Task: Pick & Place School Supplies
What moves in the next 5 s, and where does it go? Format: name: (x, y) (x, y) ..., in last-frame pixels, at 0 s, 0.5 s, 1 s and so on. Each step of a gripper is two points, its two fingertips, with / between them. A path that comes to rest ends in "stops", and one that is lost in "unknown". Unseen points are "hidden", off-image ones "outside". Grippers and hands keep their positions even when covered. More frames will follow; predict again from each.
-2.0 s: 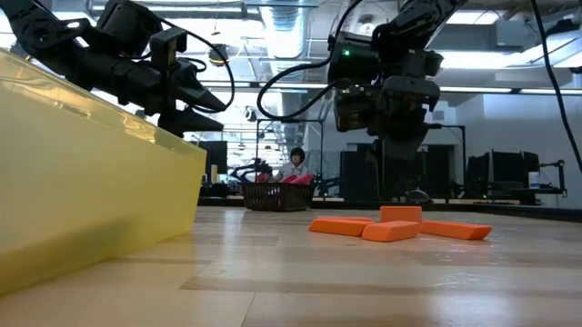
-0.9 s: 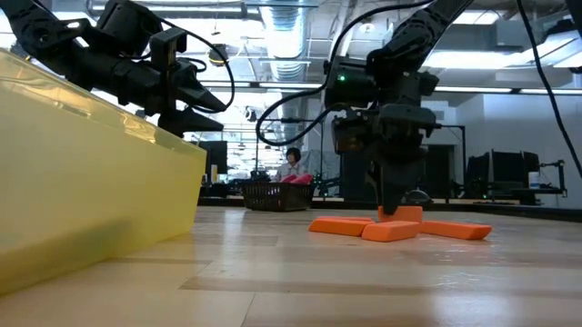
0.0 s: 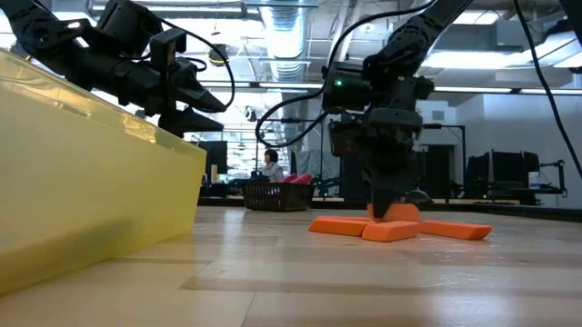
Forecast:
orange eraser: (393, 213) (472, 130) hidden hidden hidden hidden hidden hidden hidden hidden hidden
robot's right gripper: (374, 223)/(374, 224) (439, 145)/(438, 147) outside outside outside outside (456, 51)/(461, 64) (425, 154)/(425, 155) (418, 214)/(418, 214) (445, 224)/(445, 224) (464, 236)/(464, 236)

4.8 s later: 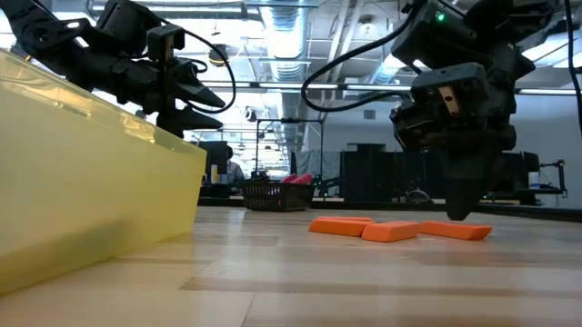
robot's right gripper: (451, 227)/(451, 227) (470, 238)/(470, 238) (425, 194)/(425, 194) (444, 239)/(444, 239) (451, 245)/(451, 245) (450, 245)/(450, 245) (416, 206)/(416, 206) (448, 232)/(448, 232) (457, 238)/(457, 238) (478, 251)/(478, 251) (494, 262)/(494, 262)

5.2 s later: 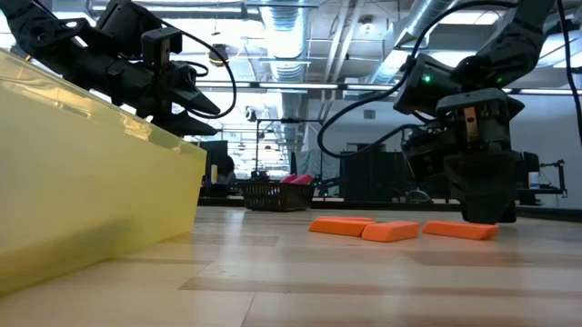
robot's right gripper: (491, 262)/(491, 262) (453, 237)/(453, 237) (442, 215)/(442, 215) (456, 240)/(456, 240) (458, 246)/(458, 246) (454, 246)/(454, 246) (435, 227)/(435, 227) (450, 234)/(450, 234) (464, 240)/(464, 240) (465, 253)/(465, 253) (459, 261)/(459, 261)

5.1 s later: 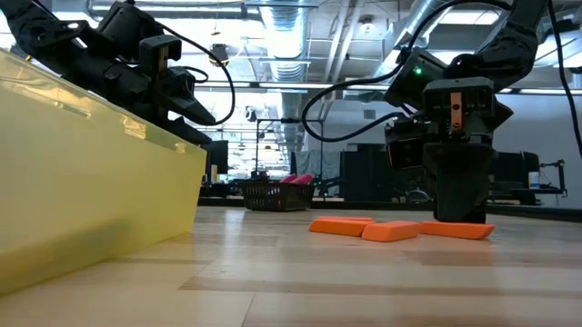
orange eraser: (457, 230) (457, 230) (457, 230) (460, 219) (474, 224) (482, 231) stops
robot's left gripper: (212, 141)/(215, 123) (211, 141)/(214, 123) (211, 140)/(214, 123) (211, 140)/(214, 123) (211, 140)/(214, 122) (215, 122)/(214, 107) (277, 145)/(275, 131) (324, 153)/(324, 153) (325, 149)/(325, 149) (328, 186)/(328, 186) (339, 199)/(339, 199)
robot's right gripper: (459, 262)/(459, 262) (456, 263)/(456, 263) (452, 262)/(452, 262) (443, 259)/(443, 259) (455, 256)/(455, 256) (334, 115)/(334, 117) outside outside outside outside outside

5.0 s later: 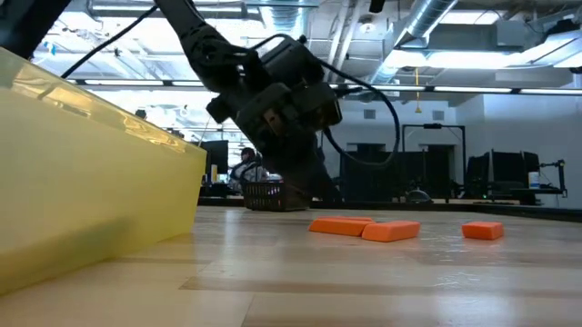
robot's left gripper: (339, 199)/(339, 199) (342, 214)/(342, 214) (335, 223)/(335, 223) (335, 222)/(335, 221) (360, 193)/(360, 192) (367, 184)/(367, 184) (347, 207)/(347, 207) (351, 206)/(351, 206) (350, 223)/(350, 223) (340, 228)/(340, 228) (329, 237)/(329, 236)

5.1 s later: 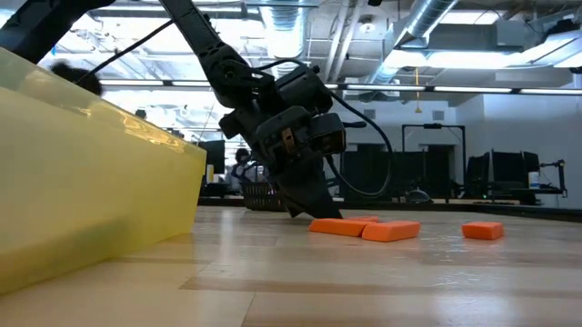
robot's left gripper: (328, 236)/(328, 236) (334, 225)/(334, 225) (353, 200)/(353, 200) (358, 202)/(358, 202) (357, 209)/(357, 209) (359, 219)/(359, 219) (351, 225)/(351, 225) (341, 233)/(341, 233) (336, 235)/(336, 234) (321, 183)/(321, 183) (308, 93)/(310, 84)

